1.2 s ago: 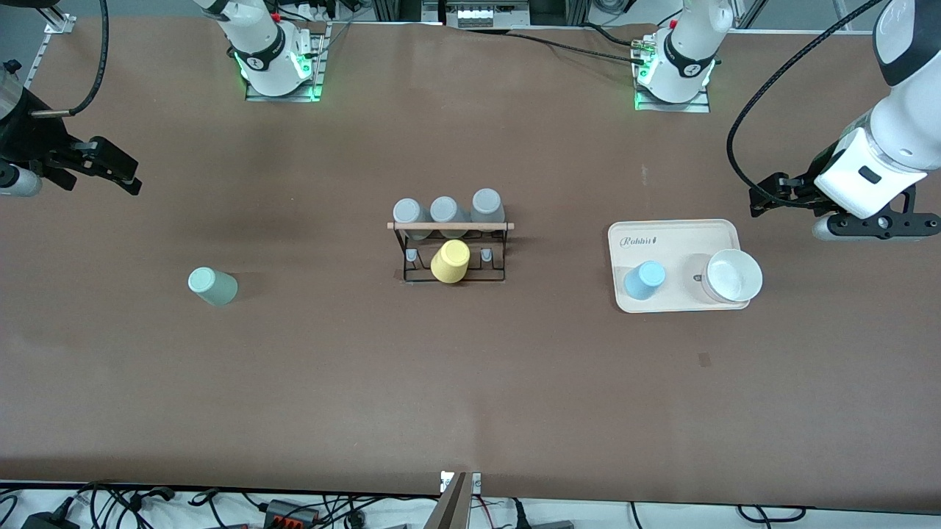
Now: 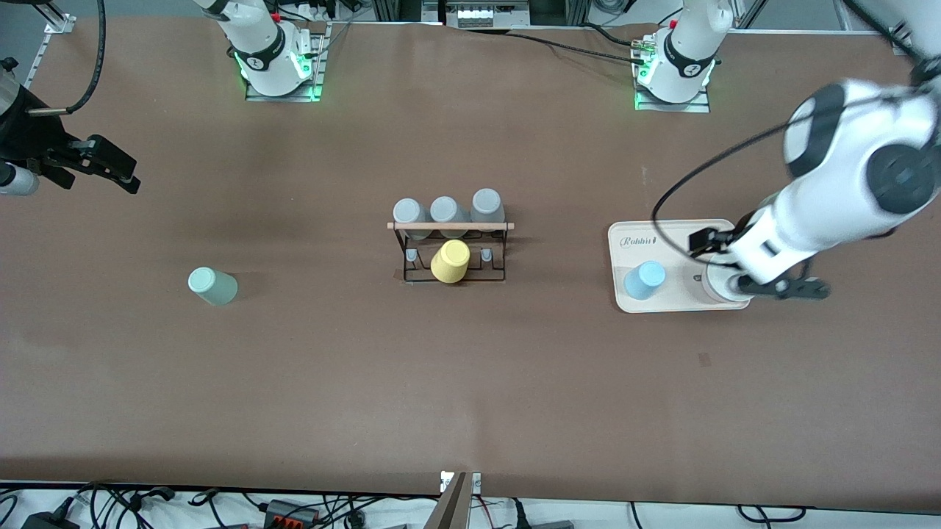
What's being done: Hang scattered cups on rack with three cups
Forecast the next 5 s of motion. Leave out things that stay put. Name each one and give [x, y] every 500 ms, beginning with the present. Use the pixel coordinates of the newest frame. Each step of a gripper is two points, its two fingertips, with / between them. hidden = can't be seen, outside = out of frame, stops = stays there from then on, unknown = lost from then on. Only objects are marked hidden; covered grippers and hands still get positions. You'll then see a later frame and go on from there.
light blue cup: [644, 281] [644, 281] [644, 281] [644, 281] [610, 273] [572, 264] [528, 260] [497, 265] [492, 263] stops
robot's left gripper: [694, 252]/[745, 256] [642, 276]/[685, 281] [631, 273]/[671, 278] [628, 270]/[665, 274] [633, 274]/[660, 277] [591, 263]/[621, 264] [511, 251]/[539, 242] [487, 261]/[516, 254] [483, 258]/[512, 252] [489, 247]/[518, 241] [474, 243]/[502, 238]
robot's right gripper: [73, 184]/[134, 188] [79, 187]/[139, 191] [81, 187]/[140, 192] [81, 187]/[141, 192] [82, 187]/[141, 192] [82, 187]/[141, 191] [84, 189]/[143, 194] [125, 232]/[177, 237] [154, 283]/[199, 284] [175, 288]/[216, 286] [181, 283]/[221, 280]

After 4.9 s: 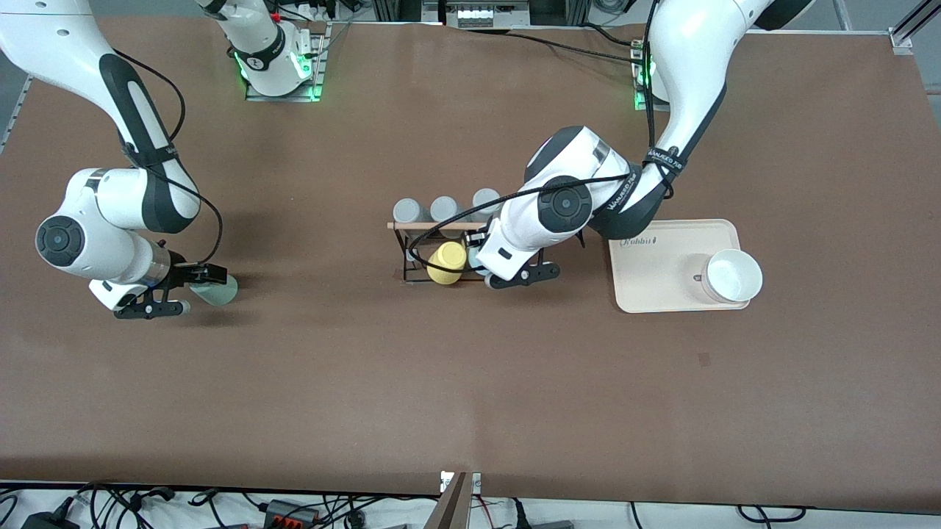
pale green cup: [213, 287] [215, 290] [216, 293] [264, 286] [322, 276] [379, 266] [411, 264] stops
robot's left gripper: [472, 242]/[501, 237] [480, 251]/[509, 247] [482, 264]/[521, 255] [622, 276]/[669, 268] [711, 234]/[765, 229] [717, 216]/[772, 214] [741, 212]/[801, 214] [741, 218]/[798, 218] [736, 214]/[793, 211] stops
robot's right gripper: [182, 283]/[221, 280] [189, 283]/[215, 282] [189, 290]/[217, 288] [230, 275]/[261, 276] [312, 263]/[343, 268] [359, 253]/[390, 260] [392, 247]/[421, 255] [396, 255]/[424, 263] [393, 258]/[427, 267] [345, 269]/[391, 277] [186, 274]/[238, 284]

